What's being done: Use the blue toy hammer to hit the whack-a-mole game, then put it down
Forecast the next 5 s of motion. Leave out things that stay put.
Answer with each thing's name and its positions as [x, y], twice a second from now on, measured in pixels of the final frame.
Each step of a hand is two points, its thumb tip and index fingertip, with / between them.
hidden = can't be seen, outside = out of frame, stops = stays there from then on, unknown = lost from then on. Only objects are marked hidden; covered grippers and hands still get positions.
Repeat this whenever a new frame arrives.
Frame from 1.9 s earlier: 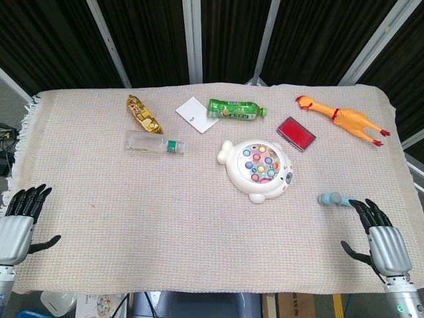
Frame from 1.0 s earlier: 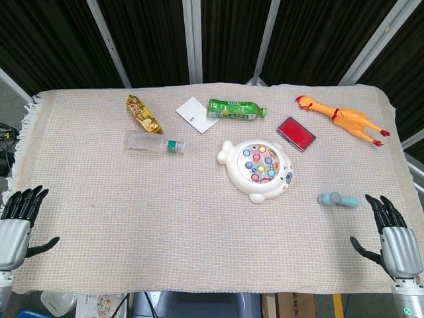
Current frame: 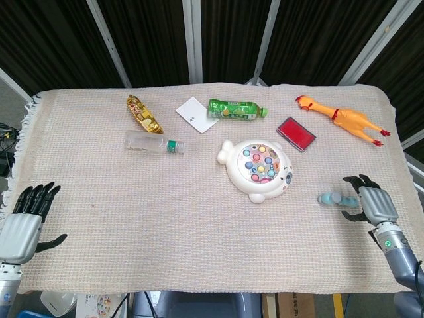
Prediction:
blue toy hammer: [337, 200] [337, 200] [337, 200] [337, 199] [336, 198] [335, 197] [336, 196] [323, 190] [304, 180] [278, 166] [275, 169]
right robot hand: [342, 211]/[343, 179] [334, 209]/[334, 185] [332, 206]/[331, 189] [333, 205]/[331, 191] [333, 203]/[332, 190] [333, 203]/[334, 189] [334, 200]/[335, 188] [322, 195]/[323, 182] [303, 185]/[303, 172] [278, 170]/[276, 158] [276, 173]/[274, 161]

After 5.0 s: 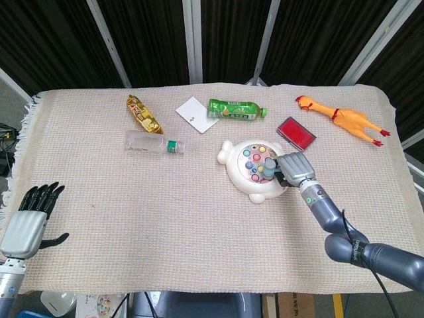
blue toy hammer: [275, 169] [280, 166] [282, 166] [294, 165] [309, 179] [319, 189] [322, 191] [324, 192] [325, 192] [319, 195] [322, 201]
right robot hand: [276, 173]/[274, 161] [280, 170]/[277, 157] [283, 170]/[280, 157] [294, 169]/[292, 157] [307, 184]/[309, 172] [317, 194]/[320, 183] [320, 195]/[324, 186] [322, 196]/[326, 188] [323, 196]/[325, 189] [311, 205]/[316, 188] [313, 204]/[315, 187]

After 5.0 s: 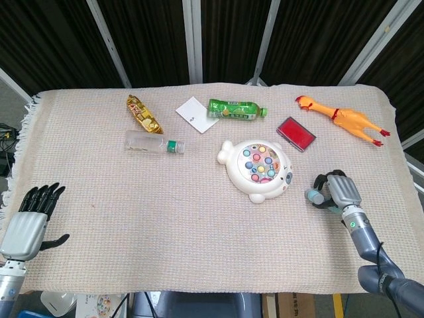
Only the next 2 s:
right robot hand: [313, 204]/[315, 187] [315, 202]/[317, 185] [316, 200]/[318, 183] [318, 200]/[319, 179] [319, 205]/[319, 166]

